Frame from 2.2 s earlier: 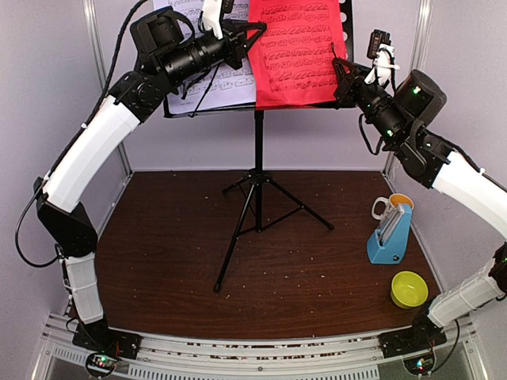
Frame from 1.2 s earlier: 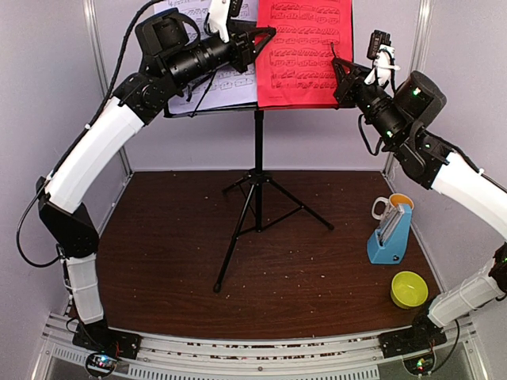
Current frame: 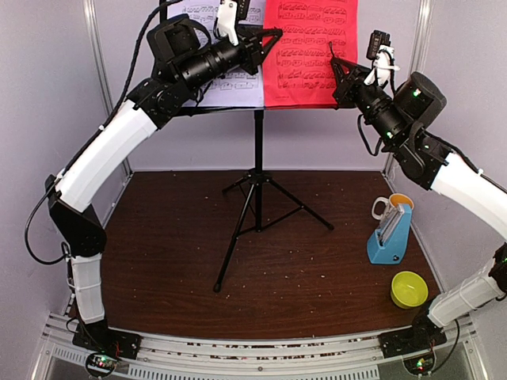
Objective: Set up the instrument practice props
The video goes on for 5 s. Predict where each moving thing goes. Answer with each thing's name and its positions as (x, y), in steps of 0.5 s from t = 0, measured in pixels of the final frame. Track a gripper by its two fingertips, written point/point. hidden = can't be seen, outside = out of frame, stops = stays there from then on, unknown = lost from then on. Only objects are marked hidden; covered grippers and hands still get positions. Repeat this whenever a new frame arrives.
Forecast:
robot's left gripper: (276, 31)/(280, 34) (258, 22)/(278, 32) (225, 13)/(251, 25) (182, 59)/(209, 72) (159, 141)/(184, 151) (198, 202)/(217, 213) (219, 222)/(236, 231) (225, 228)/(241, 237) (233, 225)/(248, 233) (238, 218)/(253, 225) (239, 207)/(254, 214)
robot's right gripper: (332, 60)/(333, 60) (327, 60)/(334, 61) (323, 59)/(348, 61) (337, 76)/(367, 75) (329, 157)/(357, 148) (310, 203)/(337, 195) (350, 196)/(380, 198) (395, 189)/(425, 202) (392, 191)/(421, 204) (387, 195)/(415, 207) (384, 195)/(411, 206)

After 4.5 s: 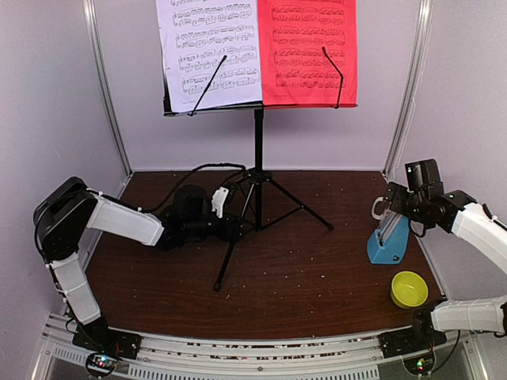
blue metronome: (391, 237) (391, 237) (390, 237) (387, 237) (361, 239) (319, 254) (304, 267) (296, 280) (288, 292) stops
clear metronome cover: (390, 225) (390, 225) (389, 225) (386, 226) (363, 230) (324, 246) (310, 263) (303, 279) (295, 295) stops
robot's left gripper: (238, 218)/(253, 225) (239, 207)/(254, 214) (237, 200)/(253, 207) (226, 186)/(242, 194) (217, 190)/(233, 201) (227, 223)/(238, 241) (242, 262)/(247, 285) (248, 271)/(253, 303) (257, 273)/(259, 303) (263, 274)/(264, 303) (263, 281)/(263, 301)
robot's right gripper: (387, 195)/(415, 207) (384, 195)/(411, 206) (384, 201)/(409, 210) (388, 209)/(404, 214) (366, 210)/(380, 211) (319, 230)/(328, 222) (294, 256)/(294, 237) (292, 288)/(287, 265) (291, 294)/(287, 270) (289, 297)/(284, 272) (288, 302)/(281, 277)

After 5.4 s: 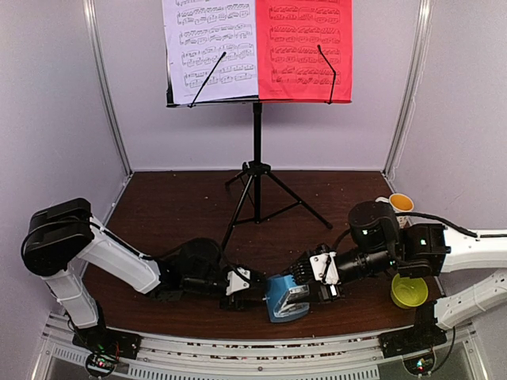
blue metronome: (288, 297) (285, 291) (283, 283) (282, 276) (277, 270) (272, 264) (268, 258) (268, 258) (268, 257) (270, 255) (270, 247)
clear metronome cover: (293, 299) (289, 292) (284, 282) (279, 273) (273, 265) (268, 257) (262, 249) (262, 249) (263, 248) (266, 246) (269, 244)
robot's left gripper: (264, 281)/(263, 303) (267, 281)/(266, 304) (266, 280)/(265, 298) (230, 236)/(247, 268) (209, 218)/(236, 241) (215, 226)/(240, 247) (230, 226)/(254, 248) (254, 225)/(278, 246) (268, 229)/(286, 244) (278, 232)/(292, 249) (279, 212)/(294, 233)
robot's right gripper: (287, 303)/(281, 278) (286, 308)/(279, 283) (284, 305)/(277, 279) (268, 270)/(274, 248) (259, 231)/(275, 219) (252, 228)/(271, 218) (253, 211)/(285, 198) (311, 217)/(337, 215) (315, 233)/(339, 230) (314, 243)/(332, 238) (304, 252)/(314, 246)

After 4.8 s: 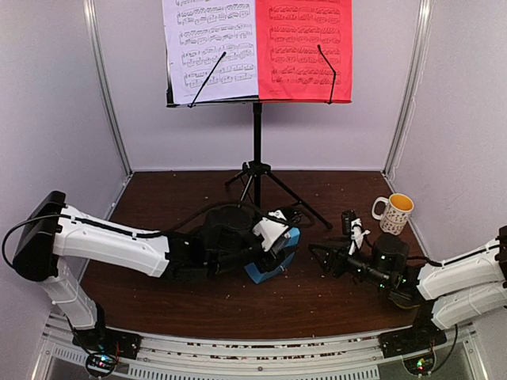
blue metronome: (272, 253) (268, 239) (267, 234) (266, 233) (266, 230) (266, 230) (267, 227) (271, 217) (274, 217) (271, 230) (278, 254)
clear metronome cover: (269, 244) hidden hidden hidden hidden hidden hidden hidden hidden (261, 224) (272, 244)
robot's left gripper: (282, 224)/(296, 245) (276, 207)/(291, 229) (274, 203)/(291, 225) (275, 201)/(291, 223) (274, 195)/(291, 217) (274, 196)/(291, 219) (273, 198)/(290, 221) (267, 193)/(286, 219) (269, 194)/(287, 219) (269, 198)/(286, 216) (283, 229)/(296, 244)
robot's right gripper: (310, 246)/(322, 240) (297, 256)/(305, 250) (281, 251)/(287, 247) (278, 252)/(281, 250) (278, 248)/(280, 247) (279, 244)/(282, 242) (281, 243)/(281, 242) (293, 226)/(293, 227) (298, 225)/(298, 226) (308, 238)/(314, 237) (305, 235)/(320, 231)

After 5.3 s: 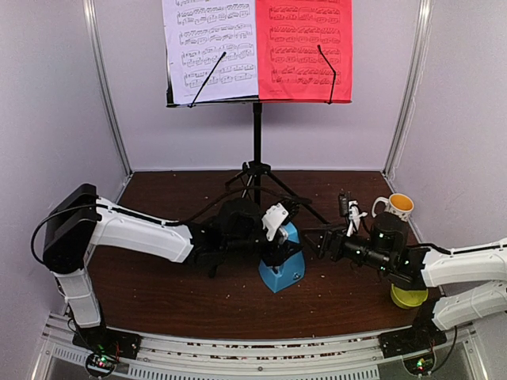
robot's left gripper: (288, 231)/(300, 247) (285, 216)/(301, 239) (278, 222)/(291, 243) (277, 219)/(288, 236) (278, 226)/(287, 239) (278, 227)/(286, 238) (275, 228)/(282, 240) (277, 229)/(284, 241) (279, 228)/(286, 240) (277, 228)/(283, 241) (275, 228)/(281, 241)
robot's right gripper: (302, 232)/(319, 228) (299, 225)/(318, 221) (289, 226)/(306, 227) (288, 222)/(301, 228) (288, 223)/(296, 231) (288, 225)/(296, 233) (291, 227)/(297, 232) (293, 226)/(300, 232) (286, 224)/(295, 231) (287, 225)/(294, 230) (289, 226)/(298, 229)

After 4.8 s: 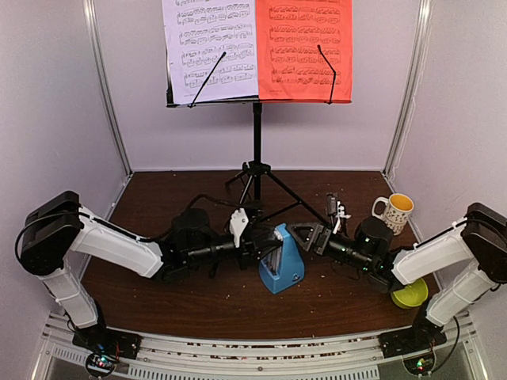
clear metronome cover: (274, 252) (278, 253) (278, 253) (276, 252) (263, 243) (209, 222) (182, 227) (173, 232) (169, 234) stops
robot's left gripper: (274, 229)/(280, 242) (279, 229)/(285, 242) (282, 229)/(287, 242) (275, 228)/(281, 241) (266, 221)/(272, 235) (205, 193)/(215, 198) (169, 208)/(179, 208) (167, 211)/(180, 211) (155, 206)/(174, 206) (178, 212)/(194, 219) (207, 219)/(218, 228)
robot's right gripper: (288, 227)/(296, 230) (290, 227)/(301, 228) (285, 225)/(295, 227) (291, 224)/(299, 225) (291, 223)/(300, 223) (291, 225)/(303, 224) (296, 228)/(312, 224) (305, 247)/(322, 245) (312, 261)/(325, 260) (305, 264)/(314, 264) (282, 243)/(290, 243)

